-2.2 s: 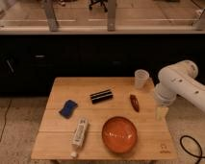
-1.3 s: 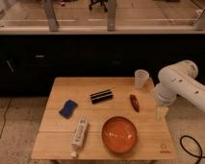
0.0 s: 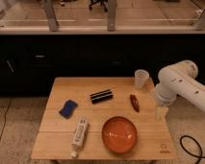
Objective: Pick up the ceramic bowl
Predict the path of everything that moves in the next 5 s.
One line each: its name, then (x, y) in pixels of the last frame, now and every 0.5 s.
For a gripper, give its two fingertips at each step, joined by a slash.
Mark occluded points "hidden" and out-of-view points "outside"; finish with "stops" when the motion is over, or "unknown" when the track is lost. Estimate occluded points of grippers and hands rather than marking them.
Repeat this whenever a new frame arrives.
robot's right gripper: (158, 117)/(151, 94) (158, 117)/(151, 94) (158, 117)/(151, 94) (158, 117)/(151, 94) (158, 117)/(151, 94) (151, 118)/(142, 96) (148, 120)/(138, 97) (145, 120)/(132, 99) (142, 121)/(125, 101) (140, 123)/(121, 105) (139, 126)/(119, 110)

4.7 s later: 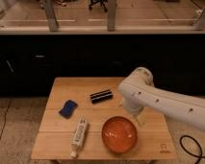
orange ceramic bowl: (119, 135) (119, 135) (119, 135) (119, 135) (119, 135) (119, 135) (119, 135) (119, 135) (119, 135) (118, 135) (115, 133)
robot's right gripper: (140, 124)/(121, 106) (138, 126)/(118, 111) (138, 130)/(117, 116) (138, 132)/(116, 120) (138, 133)/(116, 122) (138, 135)/(117, 123) (138, 135)/(117, 123) (137, 133)/(117, 122) (137, 133)/(117, 122) (134, 131)/(119, 122) (131, 129)/(121, 123)

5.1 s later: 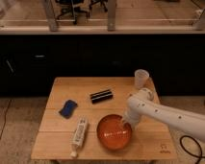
orange ceramic bowl: (114, 132) (114, 116) (114, 113) (115, 112) (115, 111) (115, 111) (116, 111) (116, 111) (117, 110) (118, 110) (119, 110)
robot's right gripper: (129, 128)/(122, 124) (127, 123)/(125, 122) (128, 118)/(127, 117) (129, 116)/(127, 115) (129, 115)/(128, 114) (130, 114)/(129, 113) (131, 113)/(129, 113) (131, 113)/(130, 112) (131, 113)/(130, 112) (132, 112)/(131, 112) (133, 112)/(132, 111)

